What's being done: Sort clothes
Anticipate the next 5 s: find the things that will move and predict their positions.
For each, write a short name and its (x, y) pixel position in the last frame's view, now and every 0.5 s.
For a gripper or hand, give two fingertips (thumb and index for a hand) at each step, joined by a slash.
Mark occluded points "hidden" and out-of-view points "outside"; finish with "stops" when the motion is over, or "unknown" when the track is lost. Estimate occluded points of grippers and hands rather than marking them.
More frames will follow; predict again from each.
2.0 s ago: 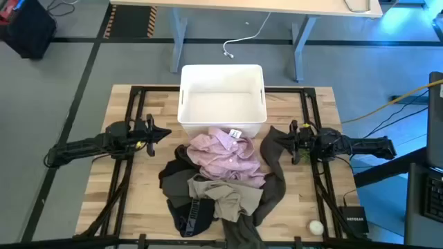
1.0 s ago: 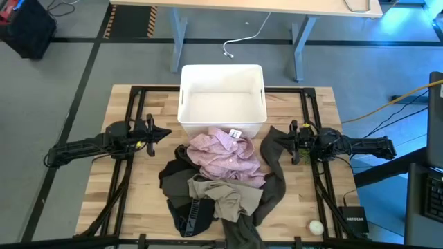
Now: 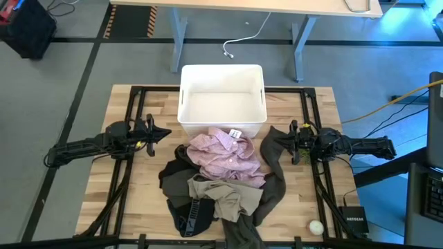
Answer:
pink shirt: (226, 156) (226, 156) (226, 156) (226, 156) (226, 156) (226, 156) (226, 156) (227, 157) (229, 158) (232, 158) (237, 137)
robot's left gripper: (172, 132)/(172, 132) (172, 132)/(172, 132) (172, 132)/(172, 132) (161, 122)/(161, 122) (162, 118)/(162, 118) (209, 115)/(208, 119) (220, 131)/(220, 143) (220, 149)/(220, 160) (220, 155)/(220, 163) (227, 157)/(227, 157) (228, 119)/(229, 120)
robot's right gripper: (273, 140)/(273, 139) (273, 140)/(273, 139) (273, 140)/(273, 139) (273, 140)/(273, 139) (277, 133)/(277, 132) (276, 132)/(276, 131) (276, 136)/(276, 132) (275, 147)/(273, 138) (273, 146)/(272, 136) (273, 146)/(272, 135) (273, 143)/(273, 132)

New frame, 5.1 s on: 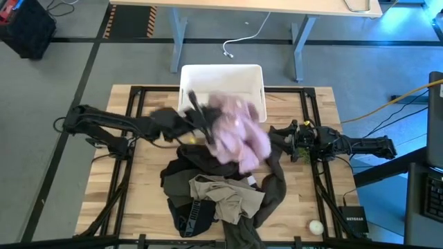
pink shirt: (237, 132) (232, 98) (221, 103) (219, 106) stops
robot's left gripper: (224, 102)/(224, 103) (212, 65)/(212, 66) (204, 76)/(209, 80) (200, 82)/(206, 89) (200, 86)/(206, 95) (192, 95)/(197, 105) (190, 116)/(192, 128) (196, 132)/(197, 145) (197, 140)/(197, 153) (196, 143)/(197, 155) (198, 151)/(198, 163)
robot's right gripper: (273, 142)/(273, 132) (273, 142)/(273, 132) (274, 140)/(274, 130) (273, 141)/(274, 131) (273, 141)/(274, 131) (275, 140)/(275, 129) (277, 140)/(276, 129) (283, 137)/(281, 125) (283, 135)/(281, 123) (268, 138)/(266, 125) (242, 167)/(239, 153)

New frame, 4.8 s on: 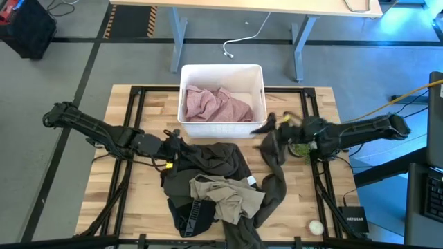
beige shorts: (228, 198) (228, 198) (228, 196) (226, 193) (225, 186) (223, 167) (224, 124) (230, 95) (223, 101) (221, 109) (220, 109)
gloved human hand: outside outside outside outside outside outside outside outside (240, 234)/(250, 226) (228, 235)/(237, 223) outside
robot's left gripper: (197, 151)/(197, 163) (198, 149)/(198, 160) (198, 147)/(199, 159) (198, 147)/(199, 158) (198, 145)/(199, 156) (199, 142)/(200, 153) stops
robot's right gripper: (252, 149)/(250, 135) (239, 184)/(236, 170) (233, 193)/(231, 180) (228, 179)/(228, 170) (228, 171)/(228, 171) (227, 140)/(227, 139) (237, 72)/(237, 72) (245, 38)/(245, 38) (223, 58)/(223, 58) (220, 70)/(224, 65) (226, 76)/(232, 63)

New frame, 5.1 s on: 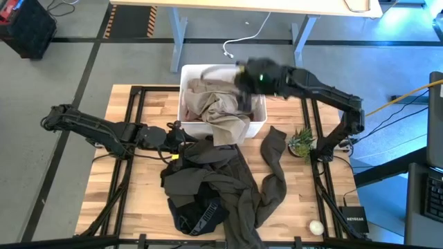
beige shorts: (219, 109) (221, 108) (221, 108) (220, 101) stops
dark gray sweatshirt: (232, 186) (232, 186) (232, 186) (232, 186) (232, 186) (232, 186) (232, 186) (232, 186) (232, 186) (233, 184) (234, 160)
robot's right gripper: (229, 96)/(232, 82) (249, 151)/(248, 139) (236, 148)/(238, 136) (226, 103)/(232, 92) (237, 99)/(243, 89) (243, 135)/(245, 121) (241, 177)/(240, 164) (230, 184)/(228, 171) (224, 181)/(223, 169) (225, 173)/(224, 172) (229, 153)/(229, 152)

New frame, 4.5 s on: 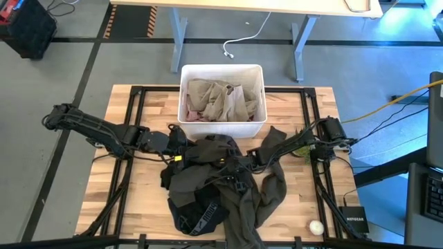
dark gray sweatshirt: (233, 185) (234, 162) (235, 138) (236, 121) (235, 129) (235, 133) (235, 133) (235, 133) (234, 133) stops
robot's right gripper: (224, 173)/(224, 171) (229, 156)/(229, 155) (235, 100)/(235, 100) (243, 57)/(243, 56) (225, 81)/(228, 76) (253, 109)/(257, 94) (279, 138)/(283, 126) (268, 143)/(271, 131) (247, 158)/(248, 146) (233, 162)/(234, 149) (225, 153)/(229, 142)

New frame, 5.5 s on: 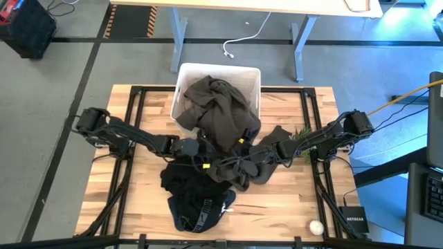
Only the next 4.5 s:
dark gray sweatshirt: (229, 133) (226, 131) (222, 120) (220, 112) (222, 112) (224, 114) (224, 115) (223, 114) (220, 107) (218, 102)
robot's left gripper: (222, 146)/(223, 157) (221, 149)/(221, 161) (203, 135)/(206, 147) (201, 133)/(204, 145) (200, 134)/(203, 145) (200, 134)/(203, 145) (199, 134)/(203, 146) (200, 134)/(203, 145) (202, 133)/(205, 144) (200, 129)/(204, 140)
robot's right gripper: (222, 154)/(226, 143) (224, 148)/(224, 147) (226, 108)/(227, 107) (234, 47)/(235, 46) (225, 76)/(230, 67) (248, 100)/(253, 86) (259, 144)/(260, 131) (234, 145)/(237, 133) (222, 100)/(231, 89) (223, 110)/(229, 99)

